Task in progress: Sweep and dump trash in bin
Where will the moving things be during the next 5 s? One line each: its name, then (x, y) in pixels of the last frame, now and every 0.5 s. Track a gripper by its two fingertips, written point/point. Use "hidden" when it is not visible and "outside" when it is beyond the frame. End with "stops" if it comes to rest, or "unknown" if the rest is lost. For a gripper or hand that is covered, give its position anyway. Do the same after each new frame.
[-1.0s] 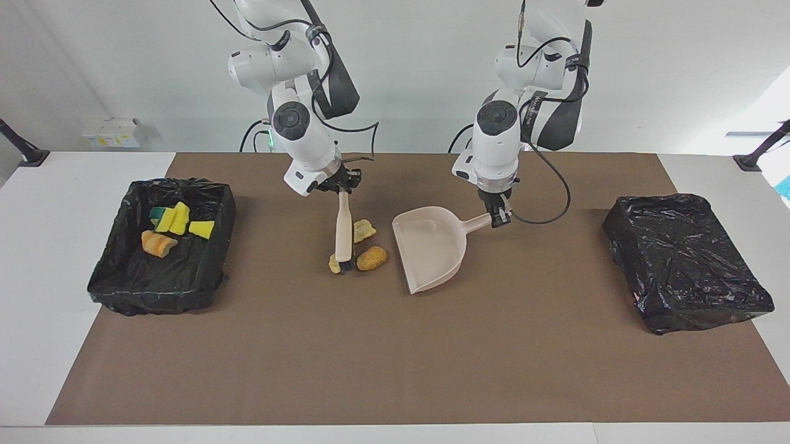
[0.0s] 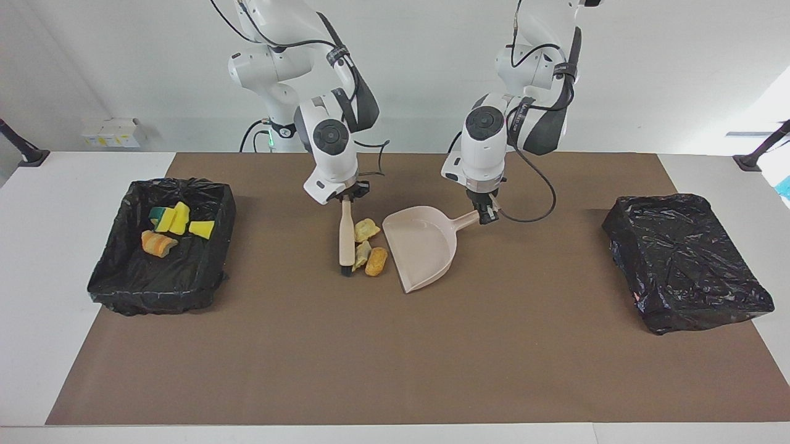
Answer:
beige hand brush: (347, 234) (383, 233) (387, 226) (377, 220) (392, 207) (418, 191) stops
pale pink dustpan: (423, 245) (429, 250) (437, 259) (454, 270) (537, 259) (668, 228) (710, 194) (707, 195) (714, 200) (739, 201) (747, 207)
pale yellow food scrap: (367, 229) (410, 231) (433, 239) (448, 249) (520, 238) (636, 209) (678, 182) (675, 184) (670, 200) (638, 215) (638, 215)
yellowish bread scrap with crust: (360, 255) (401, 259) (427, 269) (446, 281) (534, 273) (674, 244) (714, 214) (707, 215) (705, 223) (670, 247) (670, 247)
orange-brown nugget: (377, 261) (412, 272) (438, 285) (461, 298) (556, 287) (704, 255) (743, 219) (733, 222) (728, 234) (710, 274) (710, 274)
robot's left gripper: (478, 214)/(483, 223) (479, 215)/(484, 224) (488, 222)/(494, 231) (519, 229)/(528, 237) (597, 188)/(610, 194) (675, 158)/(689, 163) (720, 126)/(734, 130) (727, 127)/(742, 131) (762, 129)/(778, 133) (788, 124)/outside outside
robot's right gripper: (340, 200)/(349, 200) (389, 198)/(398, 198) (393, 191)/(402, 191) (374, 181)/(384, 181) (396, 167)/(405, 167) (410, 162)/(418, 162) (406, 165)/(426, 164) (385, 153)/(417, 152) (335, 157)/(371, 153) (263, 175)/(304, 169) (203, 182)/(248, 175)

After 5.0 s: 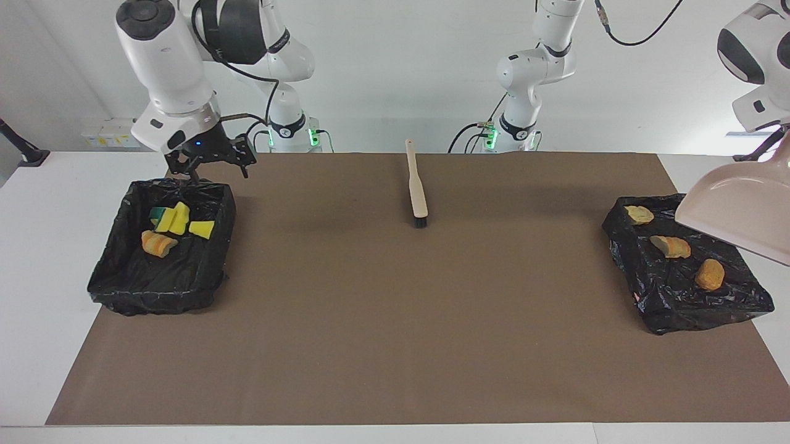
pale pink dustpan: (747, 207) (737, 218) (626, 242) (520, 265) (446, 281) (410, 286) stops
robot's left gripper: outside (732, 161)/(751, 163) (626, 179)/(642, 182) (507, 195)/(521, 198) (420, 226)/(432, 227) (410, 228)/(421, 229) (408, 228)/(419, 229) (414, 229)/(445, 231) (470, 225)/(505, 223) (561, 195)/(598, 195) (605, 151)/(648, 152)
robot's right gripper: (204, 182)/(248, 175) (177, 179)/(221, 177) (182, 179)/(226, 177) stops

